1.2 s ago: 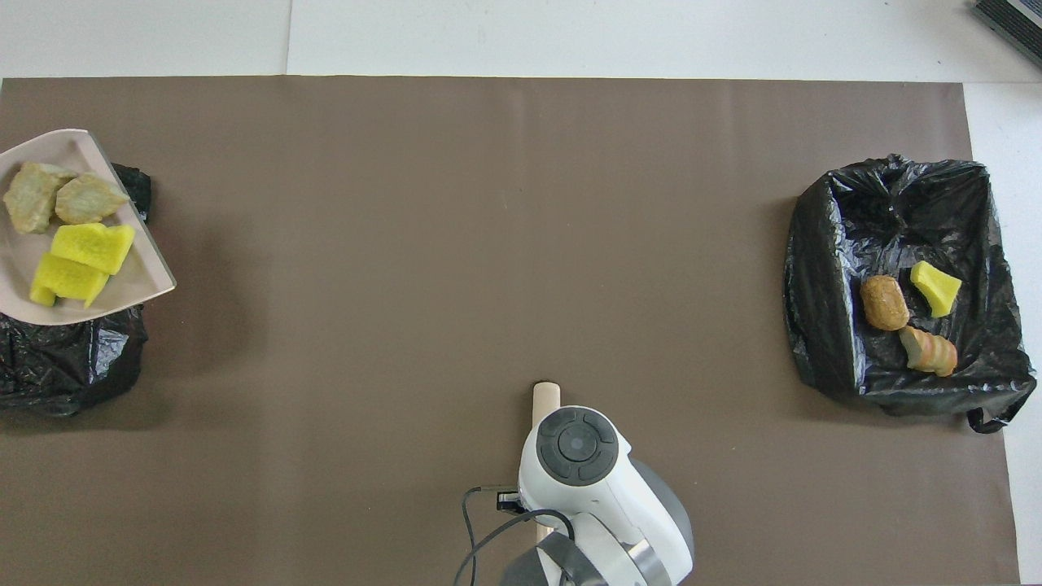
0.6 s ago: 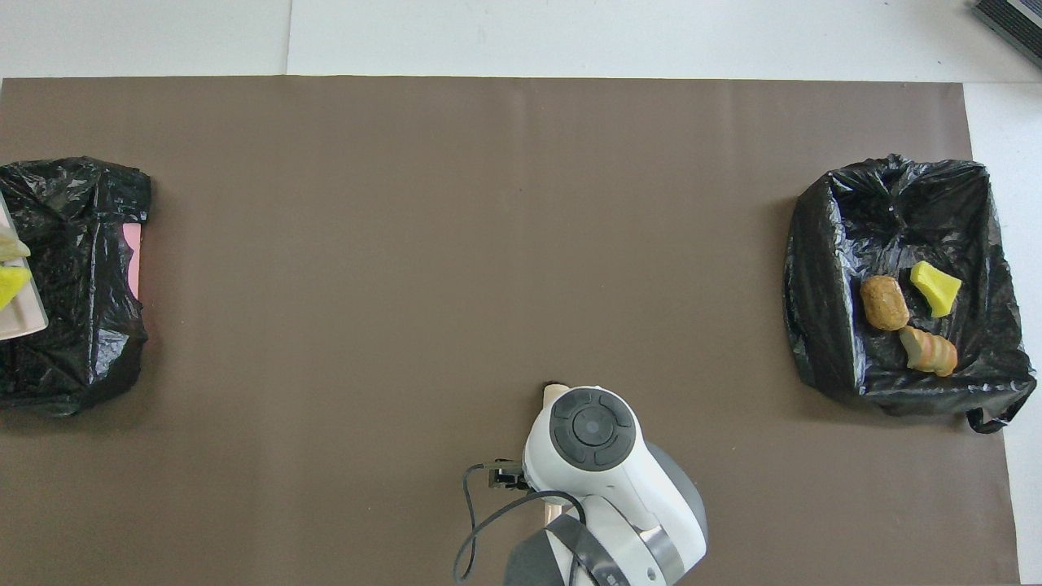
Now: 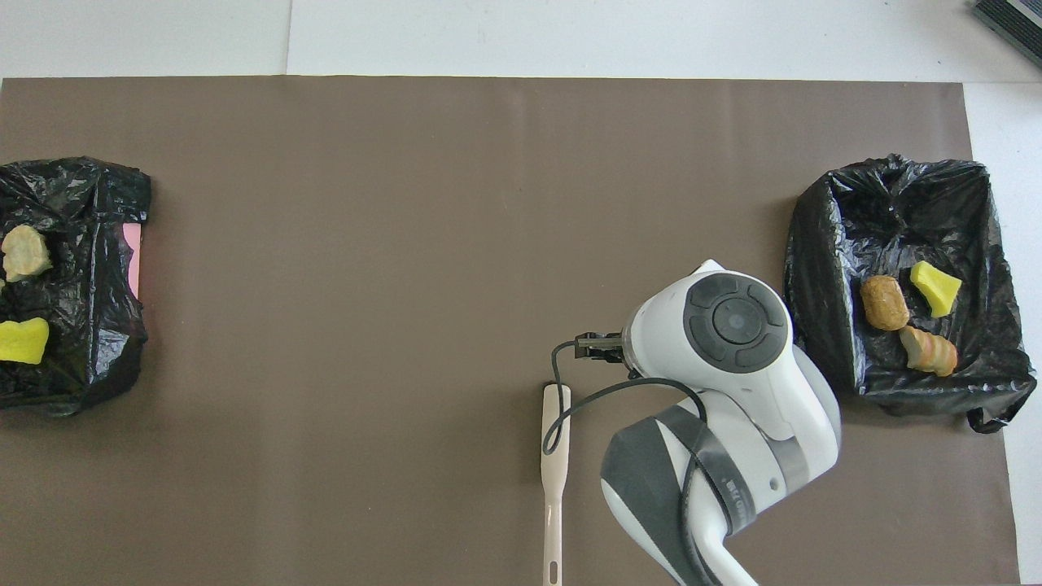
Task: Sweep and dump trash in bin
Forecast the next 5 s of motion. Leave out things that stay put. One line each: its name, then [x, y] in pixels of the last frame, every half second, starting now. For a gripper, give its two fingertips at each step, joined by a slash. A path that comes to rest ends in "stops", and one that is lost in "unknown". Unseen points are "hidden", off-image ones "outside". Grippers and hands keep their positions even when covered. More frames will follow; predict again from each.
beige dustpan: hidden hidden [10, 296] [81, 272] [232, 235] [375, 211] [487, 199] [536, 201] [539, 217] stops
robot's left gripper: outside outside outside outside [152, 304]/[135, 286] [355, 292]/[334, 283] [482, 284]/[461, 280] [536, 281]/[516, 279] [549, 288]/[529, 288] [552, 292]/[527, 293] [542, 277]/[480, 277]
robot's right gripper: [660, 356]/[594, 354] [728, 301]/[653, 295] [835, 293]/[751, 282] [917, 296]/[829, 276] [1011, 294]/[925, 279] [1011, 292]/[923, 282] [1005, 292]/[917, 283] [1005, 292]/[917, 283] [1014, 293]/[926, 283] stops

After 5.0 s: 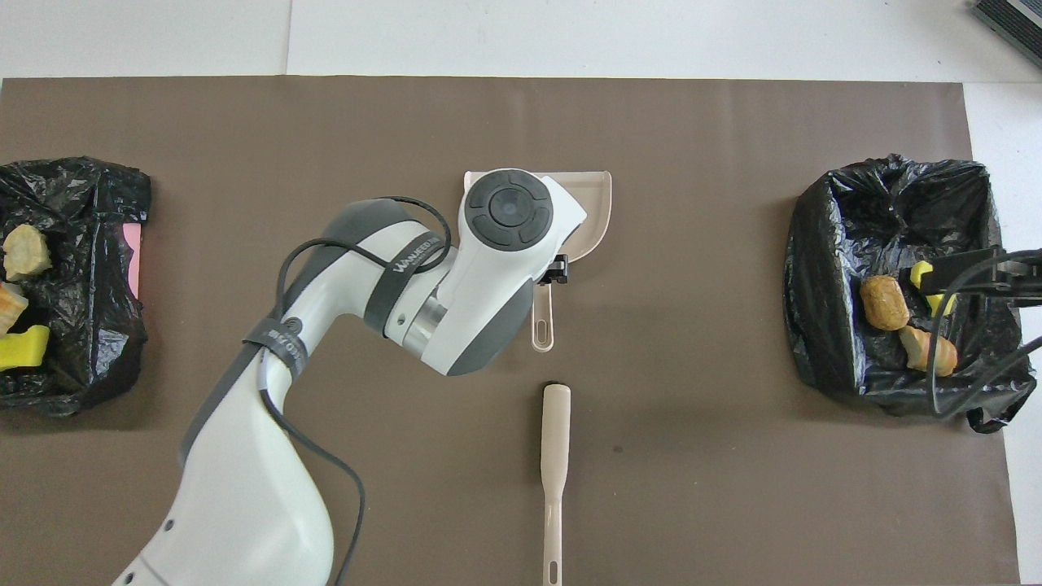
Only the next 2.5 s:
robot's left gripper: [540, 277]/[478, 277] [379, 262]/[303, 256] [174, 252]/[83, 236] [84, 268]/outside [65, 274]/outside [62, 296]/outside

